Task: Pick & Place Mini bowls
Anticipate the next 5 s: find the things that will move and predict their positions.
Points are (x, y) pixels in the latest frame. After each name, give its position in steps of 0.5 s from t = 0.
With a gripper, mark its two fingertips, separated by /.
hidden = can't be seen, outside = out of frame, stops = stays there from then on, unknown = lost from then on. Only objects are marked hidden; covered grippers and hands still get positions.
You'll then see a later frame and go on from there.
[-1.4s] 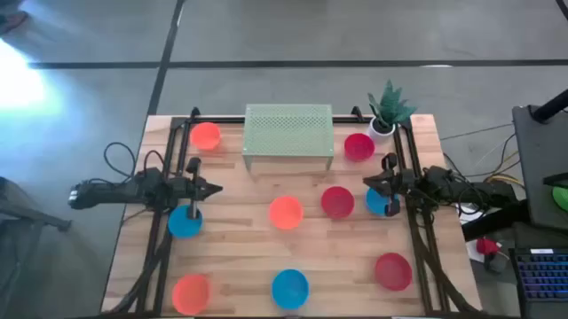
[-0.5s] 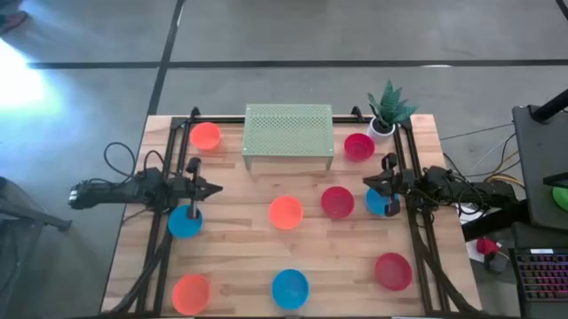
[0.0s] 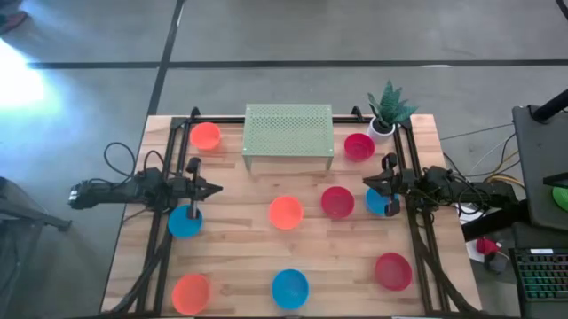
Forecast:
robot's right gripper: (363, 181)/(363, 180) (363, 181)/(363, 180) (363, 176)/(363, 174) (364, 167)/(364, 166) (367, 160)/(367, 159) (377, 145)/(377, 144) (367, 144)/(368, 144) (362, 146)/(363, 145) (357, 152)/(358, 151) (350, 158)/(352, 156) (351, 162)/(356, 158)

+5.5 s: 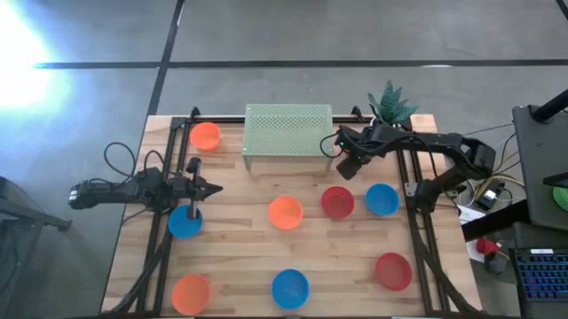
red mini bowl: (359, 147) (359, 147) (359, 147) (360, 147) (366, 144) (364, 139) (347, 134) (330, 130) (319, 127) stops
robot's right gripper: (352, 163)/(357, 159) (351, 160)/(355, 156) (349, 161)/(353, 158) (350, 160)/(351, 159) (351, 155)/(351, 155) (349, 150)/(349, 150) (341, 133)/(341, 133) (320, 140)/(320, 140) (316, 143)/(316, 143) stops

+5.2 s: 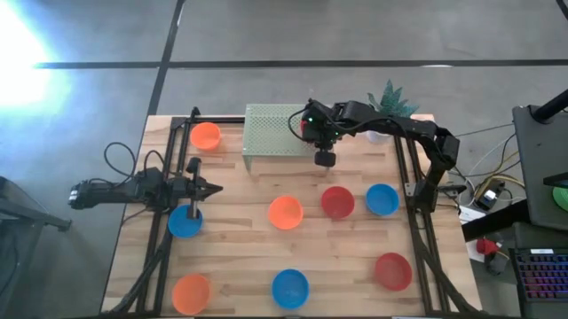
robot's left gripper: (224, 190)/(224, 190) (224, 190)/(224, 190) (224, 190)/(224, 190) (224, 190)/(224, 190) (224, 190)/(224, 190) (224, 190)/(224, 190) (224, 190)/(224, 190) (222, 188)/(222, 188) (216, 157)/(216, 157) (207, 145)/(207, 145) (206, 137)/(206, 137)
robot's right gripper: (316, 144)/(316, 144) (316, 144)/(316, 144) (316, 144)/(316, 144) (316, 144)/(316, 144) (315, 146)/(315, 140) (315, 131)/(316, 127) (327, 133)/(327, 130) (333, 143)/(334, 139) stops

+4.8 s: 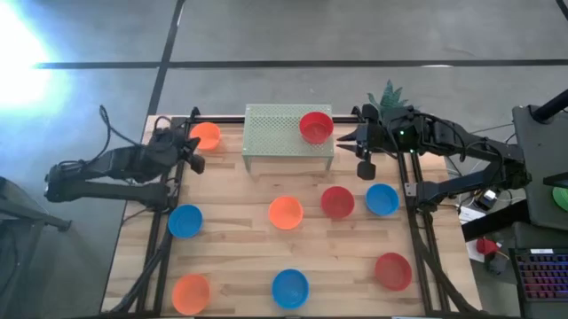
orange mini bowl: (205, 136) (205, 136) (205, 136) (205, 136) (205, 136) (205, 136) (205, 136) hidden hidden (269, 127) (277, 127)
robot's left gripper: (205, 141)/(205, 141) (201, 130)/(205, 132) (200, 131)/(205, 133) (207, 137)/(212, 139) (212, 138)/(217, 141) (215, 141)/(219, 144) (216, 143)/(216, 143) (210, 132)/(210, 132) (223, 114)/(223, 114) (256, 135)/(256, 135) (277, 148)/(277, 148)

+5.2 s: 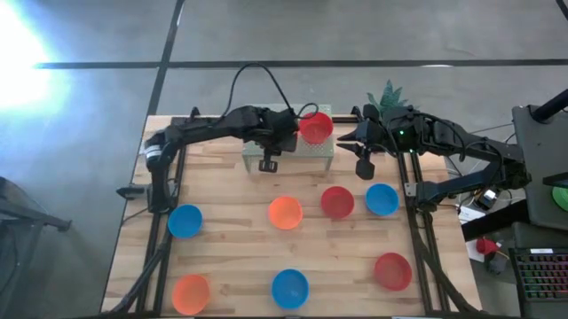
robot's left gripper: (280, 148)/(280, 148) (281, 146)/(281, 146) (281, 143)/(281, 143) (281, 142)/(280, 144) (278, 132)/(278, 135) (274, 124)/(274, 127) (259, 118)/(259, 121) (262, 122)/(262, 125) (264, 124)/(264, 127) (254, 129)/(255, 132) (239, 152)/(239, 155)
robot's right gripper: (337, 144)/(337, 141) (337, 144)/(337, 141) (337, 144)/(337, 141) (337, 144)/(337, 141) (337, 144)/(337, 141) (337, 144)/(337, 141) (337, 144)/(337, 141) (337, 144)/(337, 141) (337, 144)/(337, 141) (338, 146)/(339, 143) (352, 160)/(354, 157)

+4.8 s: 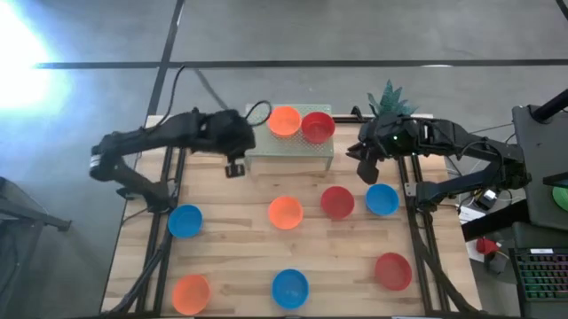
robot's left gripper: (246, 144)/(246, 147) (228, 171)/(228, 174) (209, 198)/(208, 201) (197, 207)/(197, 210) (200, 210)/(199, 213) stops

